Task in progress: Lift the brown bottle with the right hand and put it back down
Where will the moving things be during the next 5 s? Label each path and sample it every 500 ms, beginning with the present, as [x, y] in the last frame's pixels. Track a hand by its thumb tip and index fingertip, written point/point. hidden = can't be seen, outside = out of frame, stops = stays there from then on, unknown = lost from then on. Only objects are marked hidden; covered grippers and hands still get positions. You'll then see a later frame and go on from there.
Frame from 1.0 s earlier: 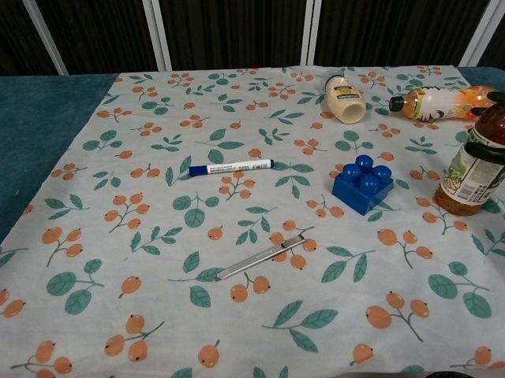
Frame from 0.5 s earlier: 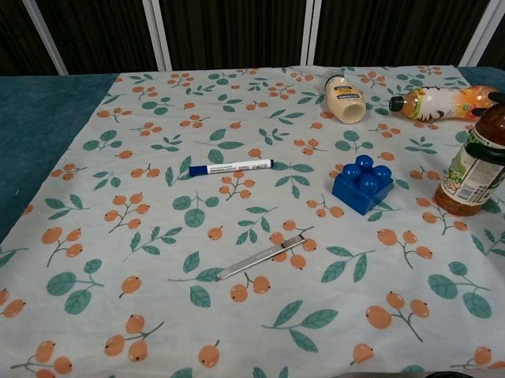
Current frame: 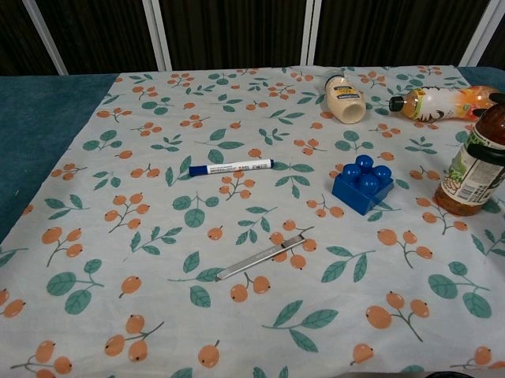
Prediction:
brown tea bottle with green and white label: [483, 158] [482, 161] [479, 129] [476, 84] hidden [444, 16] [466, 63] [445, 17] hidden [445, 0] [483, 9]
right robot hand: [469, 150]/[492, 97] [470, 148]/[473, 109] [467, 113]/[465, 94] [466, 64]/[466, 52] outside outside [435, 96]/[433, 22] outside outside outside [468, 46]/[458, 0]

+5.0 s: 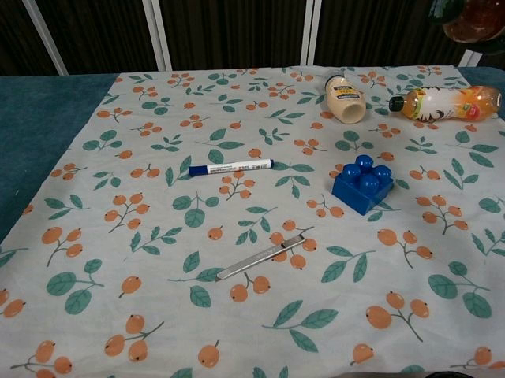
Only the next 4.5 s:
brown tea bottle with green and white label: [483, 9] [468, 23] [462, 0] [478, 15] [487, 83] [481, 113] [457, 126] [449, 144] [454, 154] [455, 154]
right robot hand: [468, 46]/[458, 0] [436, 28]/[439, 0] outside outside [475, 66]/[469, 51] [462, 106]/[456, 85] [435, 123]/[430, 102] [427, 139]/[419, 114] [429, 143]/[432, 83] outside

